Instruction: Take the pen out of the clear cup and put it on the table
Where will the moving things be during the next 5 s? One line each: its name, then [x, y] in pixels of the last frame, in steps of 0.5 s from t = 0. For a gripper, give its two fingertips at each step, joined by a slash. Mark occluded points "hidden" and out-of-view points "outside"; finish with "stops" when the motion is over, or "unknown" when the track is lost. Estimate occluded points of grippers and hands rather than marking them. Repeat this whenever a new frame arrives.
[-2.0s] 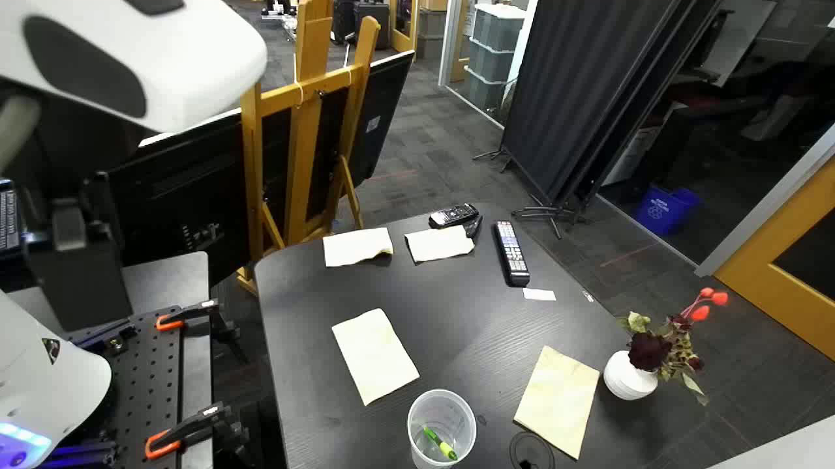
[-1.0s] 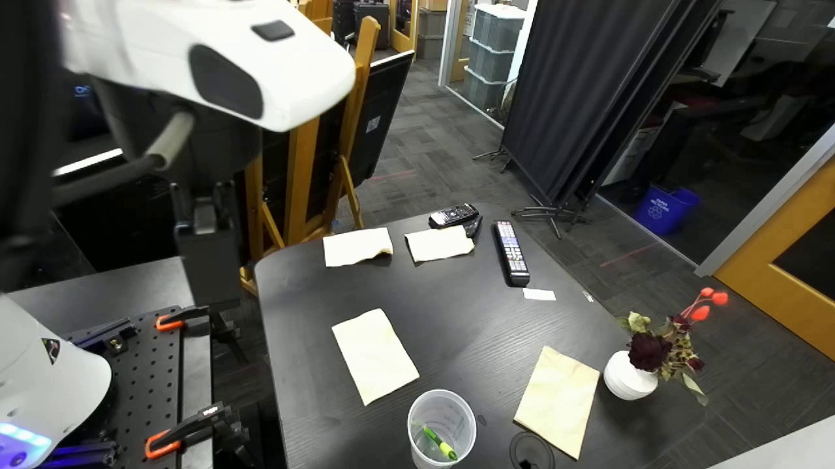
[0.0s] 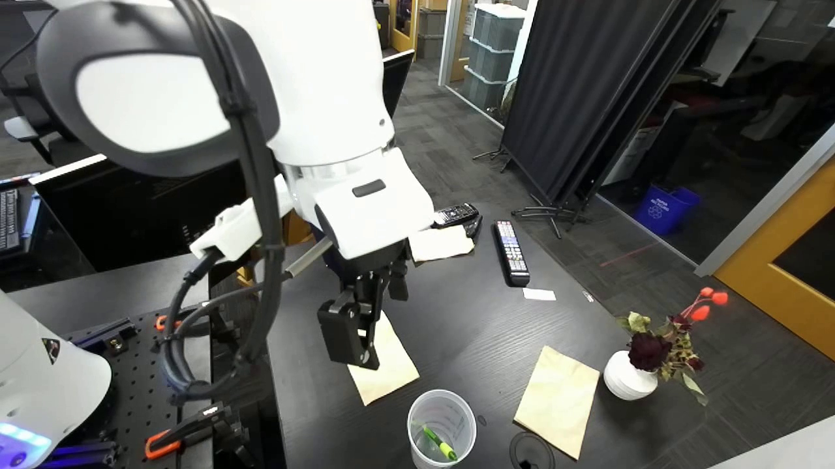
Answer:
gripper: [375, 362]/[400, 299] [374, 391]/[413, 331] [370, 392]/[424, 340] [377, 397]/[440, 360] [392, 417]/[455, 385] [393, 420]/[455, 388] [402, 426]/[459, 400] [433, 424]/[462, 411] [445, 424]/[466, 416] [445, 421]/[464, 413] [444, 417]/[462, 409]

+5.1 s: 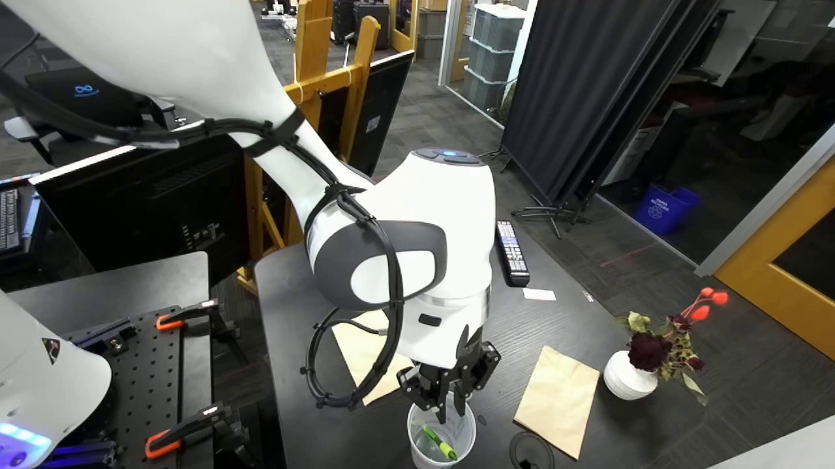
green pen: [440, 442] [440, 442] [442, 442] [446, 443] [450, 441] [463, 426] [467, 402] [448, 353] [429, 303] [408, 278] [384, 281]
gripper: [443, 417]/[460, 409] [435, 425]/[453, 418] [433, 440]/[453, 433] [439, 445]/[458, 438] [450, 446]/[458, 443] [457, 438]/[465, 435] [482, 412]/[490, 408] [483, 358]/[491, 353] [449, 295]/[454, 290] [414, 277]/[418, 273] [394, 280]/[396, 275]

